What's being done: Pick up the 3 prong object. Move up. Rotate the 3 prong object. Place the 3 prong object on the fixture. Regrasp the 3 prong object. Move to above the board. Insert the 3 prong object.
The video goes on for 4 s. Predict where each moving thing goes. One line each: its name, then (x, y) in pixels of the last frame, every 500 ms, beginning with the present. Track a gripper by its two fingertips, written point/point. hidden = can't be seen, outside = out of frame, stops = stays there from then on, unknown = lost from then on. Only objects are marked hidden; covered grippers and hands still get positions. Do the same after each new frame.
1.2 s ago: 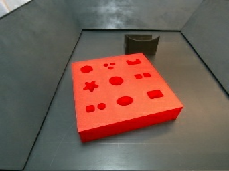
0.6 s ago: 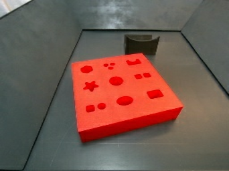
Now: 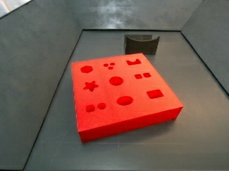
brown three-prong object: hidden hidden hidden hidden (117, 20) (114, 39) (111, 46) (110, 47) (108, 49)
gripper: outside outside outside outside (128, 17)/(112, 16) (125, 44)/(113, 40) (119, 48)/(108, 43) (119, 48)/(108, 44) (117, 50)/(106, 45)

